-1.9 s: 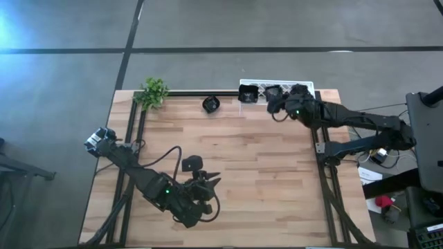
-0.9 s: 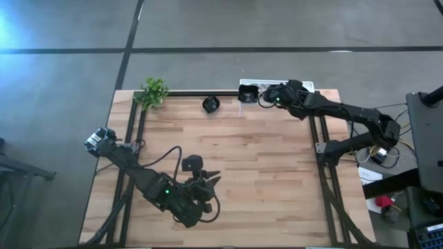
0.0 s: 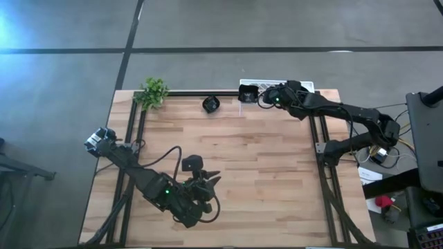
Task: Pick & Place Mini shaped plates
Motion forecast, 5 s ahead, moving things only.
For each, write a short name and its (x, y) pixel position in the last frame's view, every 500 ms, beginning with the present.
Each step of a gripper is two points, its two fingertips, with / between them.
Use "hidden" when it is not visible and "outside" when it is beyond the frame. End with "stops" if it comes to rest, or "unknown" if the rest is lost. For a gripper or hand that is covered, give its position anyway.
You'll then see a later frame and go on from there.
robot's left gripper: (219, 171)/(220, 176) (216, 166)/(217, 170) (203, 133)/(205, 136) (204, 116)/(206, 119) (203, 110)/(205, 112) (201, 104)/(204, 105) (200, 105)/(202, 106) (201, 106)/(203, 106) (202, 106)/(205, 107) stops
robot's right gripper: (279, 94)/(282, 94) (280, 91)/(285, 92) (278, 100)/(282, 99) (271, 116)/(274, 114) (271, 120)/(273, 118) stops

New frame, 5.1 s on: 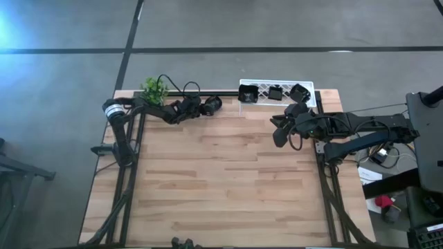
black mini bowl: (213, 104) (215, 103) (215, 103) (217, 105) (218, 107) (227, 129) (238, 155) (241, 159) (243, 163) (246, 167) (246, 166)
robot's left gripper: (205, 107)/(207, 107) (206, 105)/(209, 105) (206, 105)/(208, 105) (207, 106)/(209, 106) (209, 105)/(209, 105) (215, 116)/(215, 116) (233, 146)/(233, 146) (242, 159)/(242, 159) stops
robot's right gripper: (271, 120)/(272, 118) (271, 120)/(273, 118) (271, 120)/(272, 118) (271, 120)/(272, 118) (271, 120)/(272, 118) (270, 122)/(272, 120) (268, 130)/(270, 127) stops

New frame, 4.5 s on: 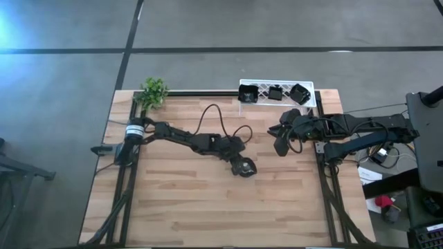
black mini bowl: (246, 167) (246, 166) (246, 166) (246, 165) (245, 165) (245, 165) (245, 165) (245, 165) (246, 165) (246, 164) (253, 152)
robot's left gripper: (242, 159)/(242, 159) (242, 157)/(242, 157) (241, 156)/(242, 156) (241, 151)/(242, 154) (227, 148)/(228, 152) (215, 154)/(216, 158) stops
robot's right gripper: (268, 132)/(269, 130) (268, 132)/(269, 130) (268, 132)/(269, 130) (268, 132)/(269, 130) (261, 152)/(262, 150) (252, 162)/(253, 159) (250, 157)/(252, 156) (251, 159)/(252, 157) (250, 162)/(251, 161) (250, 161)/(250, 161) (257, 150)/(257, 150)

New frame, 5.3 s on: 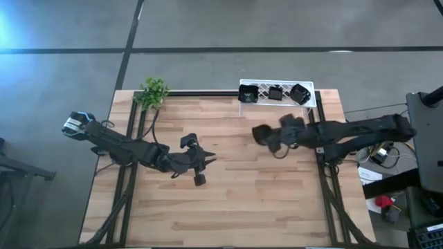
black mini bowl: (263, 135) (289, 100) (293, 97) (297, 93) (301, 89) (301, 91) stops
robot's left gripper: (215, 155)/(216, 159) (215, 155)/(216, 159) (214, 155)/(215, 159) (214, 155)/(215, 159) (215, 155)/(216, 159) (215, 155)/(216, 159) (214, 155)/(215, 158) (201, 146)/(201, 146) (188, 151)/(188, 151) (179, 153)/(179, 153) (172, 151)/(172, 151)
robot's right gripper: (270, 132)/(270, 132) (297, 103)/(297, 103) (311, 94)/(311, 94) (312, 95)/(312, 95) (311, 95)/(311, 95) (310, 94)/(312, 95) (303, 95)/(307, 96) (281, 121)/(281, 121) (278, 174)/(278, 173) (287, 179)/(287, 178) (294, 173)/(294, 173)

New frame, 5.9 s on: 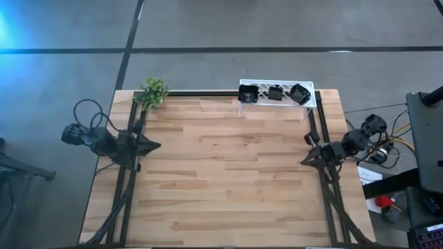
robot's left gripper: (164, 148)/(164, 148) (171, 154)/(171, 154) (173, 157)/(173, 157) stops
robot's right gripper: (301, 164)/(301, 164) (294, 169)/(294, 169) (291, 171)/(291, 171) stops

